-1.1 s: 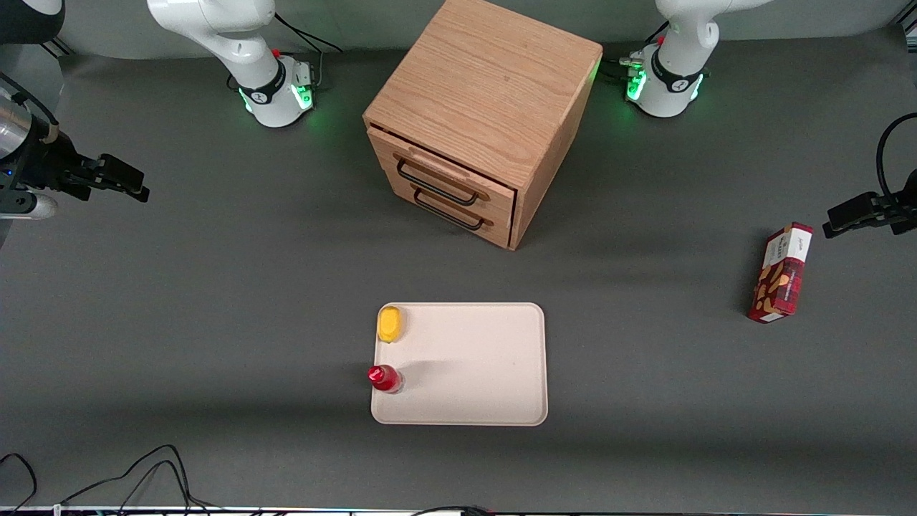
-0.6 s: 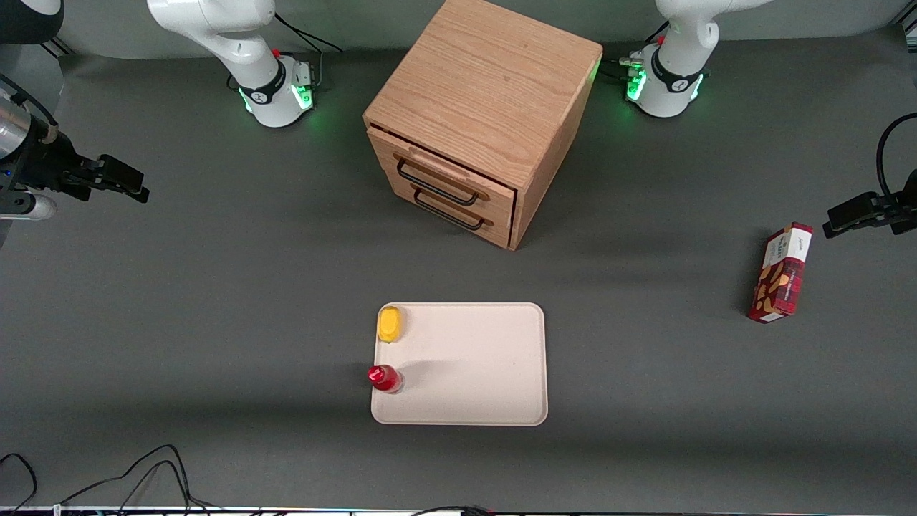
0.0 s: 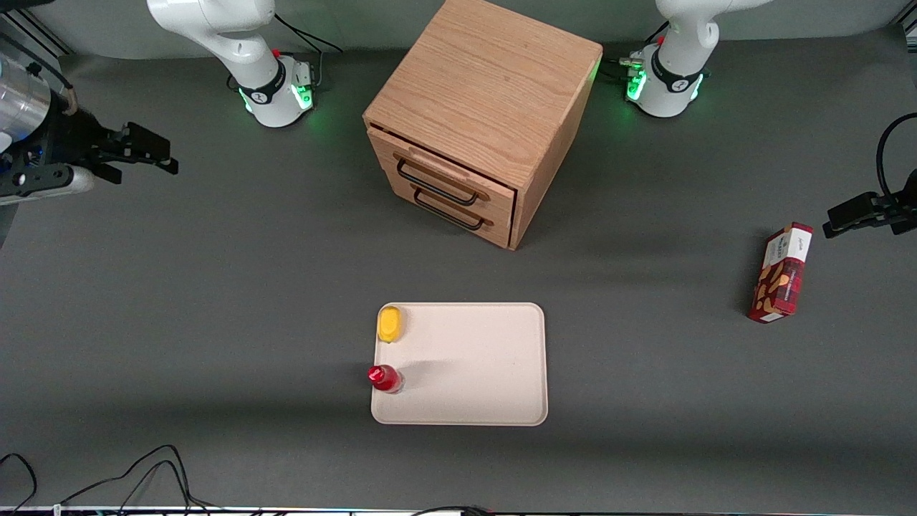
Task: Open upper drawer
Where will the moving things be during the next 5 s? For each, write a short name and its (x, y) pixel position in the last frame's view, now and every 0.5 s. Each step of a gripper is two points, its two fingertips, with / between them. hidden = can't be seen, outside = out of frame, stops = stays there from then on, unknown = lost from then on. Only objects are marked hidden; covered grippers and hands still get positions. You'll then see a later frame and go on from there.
wooden upper drawer with black handle: (470, 133) (470, 133) (470, 133) (470, 133) (470, 133) (460, 150) (449, 168) (431, 198) (417, 221) stops
gripper: (123, 179)/(175, 170) (228, 189)/(265, 154) (366, 204)/(391, 162) (407, 219)/(429, 180) (415, 225)/(437, 187) (414, 230)/(436, 193) (398, 264)/(422, 228) (364, 299)/(387, 262) (349, 325)/(372, 287) (320, 328)/(349, 283) (240, 256)/(289, 218)

